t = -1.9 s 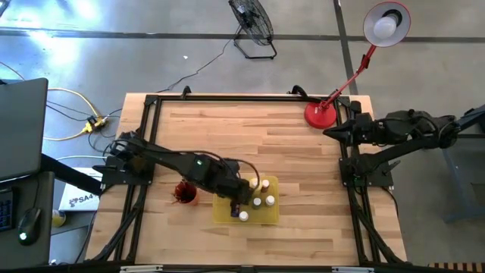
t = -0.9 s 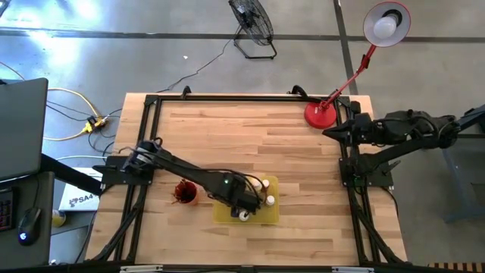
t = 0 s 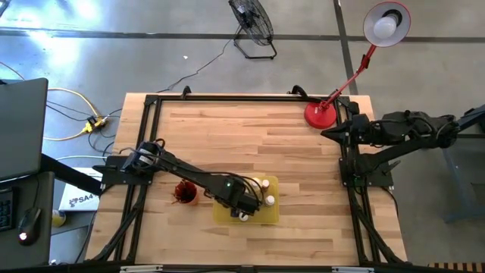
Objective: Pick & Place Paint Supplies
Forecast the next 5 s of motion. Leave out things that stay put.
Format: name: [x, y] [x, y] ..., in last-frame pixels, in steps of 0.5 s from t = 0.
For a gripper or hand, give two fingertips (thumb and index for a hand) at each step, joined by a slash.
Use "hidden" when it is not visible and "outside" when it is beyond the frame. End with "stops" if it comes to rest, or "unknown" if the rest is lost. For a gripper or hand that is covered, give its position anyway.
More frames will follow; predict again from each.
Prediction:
robot's left gripper: [230, 200]/[232, 201] [229, 198]/[229, 198] [229, 192]/[229, 192] [207, 175]/[207, 175] [216, 189]/[216, 189] [233, 195]/[233, 195] [235, 203]/[235, 203] [232, 205]/[234, 206] [231, 201]/[237, 204] stops
robot's right gripper: [320, 134]/[320, 133] [320, 134]/[320, 133] [318, 133]/[318, 133] [313, 127]/[313, 127] [302, 124]/[302, 124] [302, 131]/[303, 131] stops

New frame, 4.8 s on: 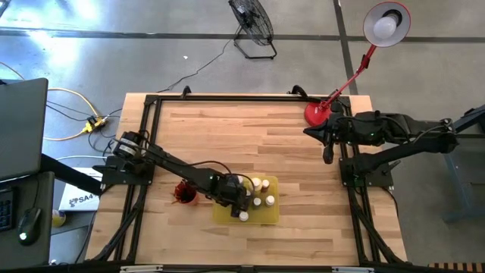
dark purple paint bottle with white cap: [236, 205] [234, 203] [233, 203] [230, 203] [231, 204] [233, 204] [237, 198] [241, 190] [247, 162] [255, 147] [264, 150]
robot's left gripper: [232, 204]/[239, 206] [232, 202]/[238, 205] [227, 201]/[234, 204] [221, 204]/[228, 206] [224, 204]/[230, 207] [230, 203]/[235, 206] [225, 197]/[230, 200] [231, 186]/[236, 190] [240, 164]/[244, 168] [252, 144]/[256, 150] [263, 146]/[267, 152]
robot's right gripper: [303, 131]/[303, 131] [303, 131]/[303, 131] [303, 131]/[303, 131] [303, 131]/[303, 131] [303, 131]/[303, 131] [303, 131]/[303, 131] [303, 131]/[303, 131] [303, 137]/[303, 137] [297, 144]/[296, 143] [279, 154]/[278, 149] [274, 155]/[268, 141]

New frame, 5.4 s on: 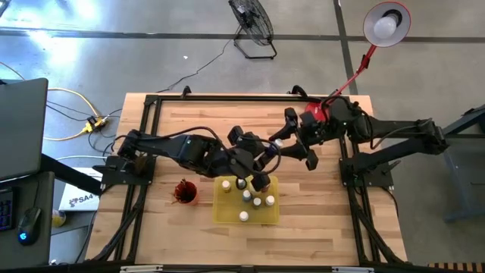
dark purple paint bottle with white cap: [269, 154] [271, 155] [271, 154] [272, 154] [273, 155] [276, 168] [261, 186] [264, 202] [265, 209] stops
robot's left gripper: [268, 147]/[272, 153] [271, 148]/[274, 154] [270, 147]/[274, 153] [269, 145]/[275, 157] [250, 144]/[257, 159] [226, 138]/[233, 153] [219, 130]/[227, 144] [219, 127]/[224, 143] stops
robot's right gripper: [273, 153]/[268, 141] [272, 152]/[269, 145] [272, 151]/[269, 144] [272, 151]/[269, 145] [271, 149]/[269, 143] [273, 165]/[271, 159] [258, 183]/[258, 177] [258, 198]/[260, 192] [260, 207]/[262, 202] stops

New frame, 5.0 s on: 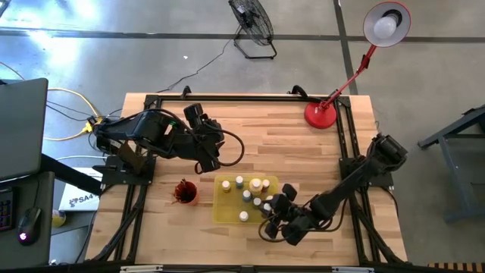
robot's left gripper: [218, 125]/[223, 141] [218, 125]/[223, 141] [218, 124]/[223, 141] [218, 124]/[223, 141] [218, 125]/[223, 141] [220, 132]/[223, 141] [240, 149]/[240, 149] [210, 171]/[210, 171] [186, 167]/[186, 167] [192, 154]/[192, 154] [197, 139]/[197, 139]
robot's right gripper: [260, 209]/[262, 204] [258, 214]/[260, 209] [258, 218]/[260, 212] [257, 220]/[260, 212] [262, 215]/[264, 204] [278, 186]/[278, 183] [279, 177]/[279, 177] [276, 171]/[276, 171] [273, 162]/[273, 162] [273, 141]/[273, 141] [293, 131]/[293, 131]

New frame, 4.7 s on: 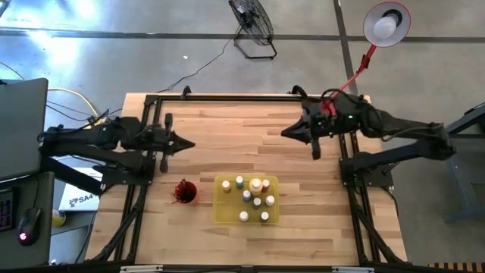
robot's left gripper: [195, 146]/[195, 146] [197, 138]/[197, 138] [197, 137]/[197, 137] [197, 136]/[197, 136] [196, 135]/[196, 135] [197, 133]/[197, 133] [197, 132]/[197, 132] [170, 137]/[170, 137] [185, 143]/[185, 143] [192, 150]/[192, 150] [192, 151]/[192, 151]
robot's right gripper: [280, 135]/[280, 135] [297, 134]/[297, 134] [313, 138]/[313, 138] [320, 139]/[320, 139] [316, 145]/[316, 145] [304, 158]/[304, 158] stops

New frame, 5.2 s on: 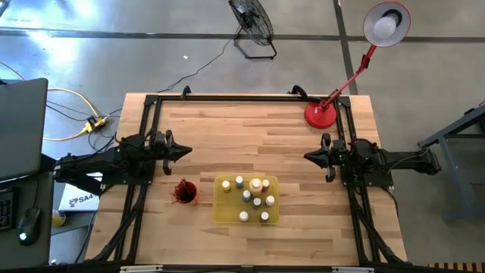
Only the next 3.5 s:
human hand: outside outside outside outside outside outside [6, 231]/[14, 218] [13, 228]/[23, 216]

